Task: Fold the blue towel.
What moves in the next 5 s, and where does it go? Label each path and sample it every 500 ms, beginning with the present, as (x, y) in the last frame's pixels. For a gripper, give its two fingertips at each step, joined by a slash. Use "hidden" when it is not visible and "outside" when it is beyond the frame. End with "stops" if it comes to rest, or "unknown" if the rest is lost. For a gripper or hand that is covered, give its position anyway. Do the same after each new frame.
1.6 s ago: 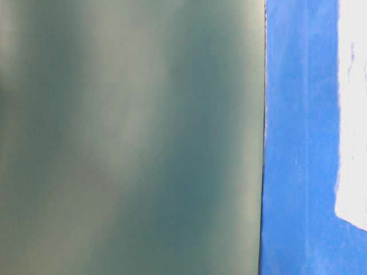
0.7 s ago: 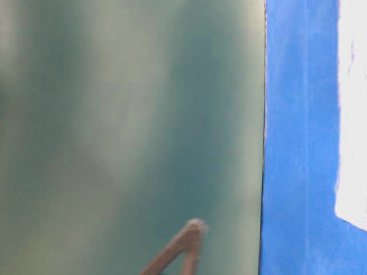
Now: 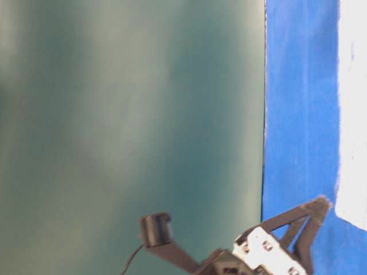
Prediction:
white towel with blue stripes: (353, 112) (351, 116) (349, 121) (348, 126) (343, 120) (361, 155) hidden hidden hidden hidden hidden
left gripper: (329, 202)/(323, 198) (324, 204)/(318, 200) (319, 206)/(314, 203) (314, 209)/(310, 205) (330, 218)/(326, 215) (366, 253)/(366, 250) outside outside outside (366, 238)/(366, 266) (364, 231)/(366, 253)

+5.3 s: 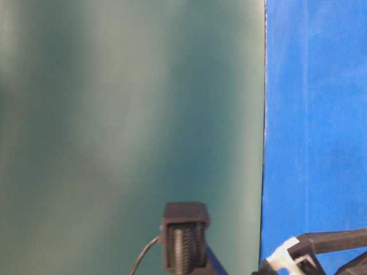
white towel with blue stripes: hidden hidden hidden (346, 180) (324, 131) (310, 60) (306, 44) (302, 28) (298, 13) (321, 53) (329, 78)
left gripper: (366, 230)/(366, 247) (366, 243)/(366, 255) (359, 249)/(360, 253) (319, 246)/(325, 251) (278, 215)/(285, 220) (281, 97)/(287, 103) (296, 65)/(302, 69) (312, 32)/(318, 34) (327, 0)/(333, 0) (353, 40)/(355, 44) (366, 66)/(366, 70)

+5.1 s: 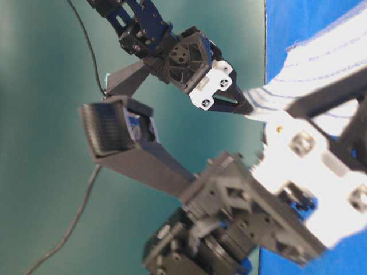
white towel with blue stripes: (328, 80) (331, 84) (331, 84) (331, 84) (331, 84) (331, 84) (331, 84) (328, 84) (326, 84) (319, 84) (312, 85)
left gripper: (366, 68)/(366, 72) (304, 164)/(328, 173) (210, 198)/(220, 215) (187, 218)/(189, 232) (215, 160)/(222, 165) (272, 137)/(276, 141) (294, 131)/(299, 135) (289, 132)/(293, 135) (284, 132)/(288, 135) (267, 131)/(270, 134) (247, 131)/(251, 134)
right gripper: (249, 113)/(252, 109) (199, 78)/(203, 75) (149, 6)/(153, 3) outside outside (271, 49)/(275, 44) (294, 55)/(298, 50) (288, 56)/(291, 51) (281, 57)/(284, 53) (266, 58)/(269, 54) (248, 59)/(251, 56)

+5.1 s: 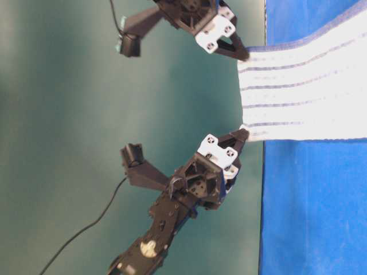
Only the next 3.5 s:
white towel with blue stripes: (311, 85) (323, 80) (341, 73) (344, 74) stops
left gripper: (244, 131)/(248, 133) (278, 125)/(283, 129) (335, 121)/(341, 127) (348, 123)/(361, 129) (334, 132)/(359, 138) (296, 155)/(326, 164) (201, 216)/(210, 237) outside
right gripper: (245, 60)/(248, 56) (275, 34)/(279, 30) (306, 12)/(311, 7) outside outside outside outside outside

